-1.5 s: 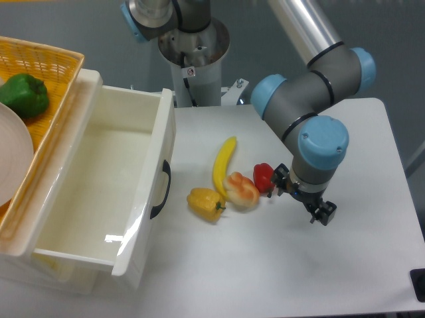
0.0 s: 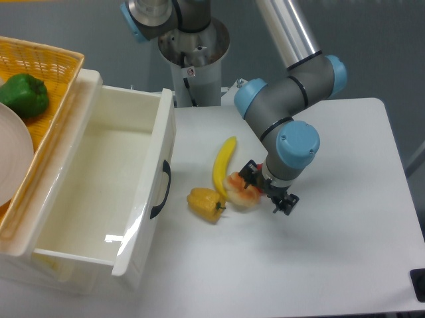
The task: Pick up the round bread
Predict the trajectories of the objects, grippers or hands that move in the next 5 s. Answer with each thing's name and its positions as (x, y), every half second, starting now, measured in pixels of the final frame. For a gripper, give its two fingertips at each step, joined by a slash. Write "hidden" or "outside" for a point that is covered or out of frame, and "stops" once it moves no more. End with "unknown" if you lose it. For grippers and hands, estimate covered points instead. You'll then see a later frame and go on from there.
round bread roll: (241, 191) (239, 192) (238, 192) (237, 191) (238, 192) (237, 192) (237, 192) (241, 197) (247, 198) (270, 200) (308, 202)
gripper: (268, 211)/(241, 189) (253, 210)/(226, 188) (243, 203)/(243, 203) (254, 205)/(236, 189) (250, 203)/(223, 182) (237, 200)/(211, 179) (229, 194)/(222, 189) (226, 192)/(226, 192) (233, 191)/(233, 191) (259, 195)/(259, 195) (301, 192)/(301, 192)

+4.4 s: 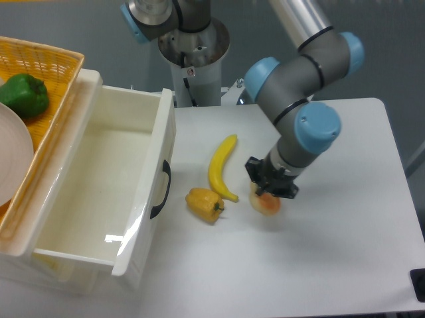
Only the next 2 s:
round bread roll: (266, 200) (305, 203) (333, 194) stops
gripper: (255, 193)/(255, 193) (297, 192)/(297, 192) (326, 184)/(326, 184) stops

